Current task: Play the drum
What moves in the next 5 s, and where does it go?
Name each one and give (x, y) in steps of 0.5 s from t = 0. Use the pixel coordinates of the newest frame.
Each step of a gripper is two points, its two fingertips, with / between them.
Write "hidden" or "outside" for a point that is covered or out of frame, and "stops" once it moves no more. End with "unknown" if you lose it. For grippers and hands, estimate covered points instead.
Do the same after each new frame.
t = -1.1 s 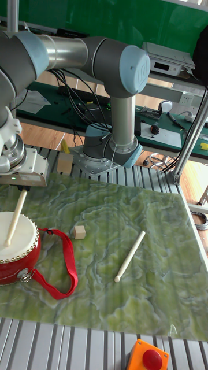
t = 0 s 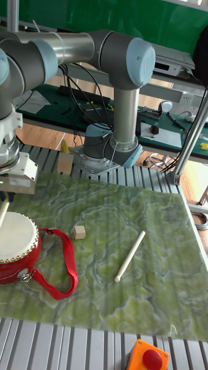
wooden drumstick: (1, 220) (12, 211) (26, 200) (28, 197) (28, 195) (27, 194) (21, 196) (17, 197) (32, 210) (47, 222) (57, 230)
robot gripper: (3, 201)/(11, 202) (13, 189)/(21, 189) (27, 174)/(34, 174) (29, 170)/(37, 170) (29, 169)/(36, 169) (28, 168)/(36, 168) (24, 169)/(32, 170) (20, 170)/(28, 171) (35, 187)/(43, 188) (49, 204)/(57, 205) (57, 211)/(65, 213)

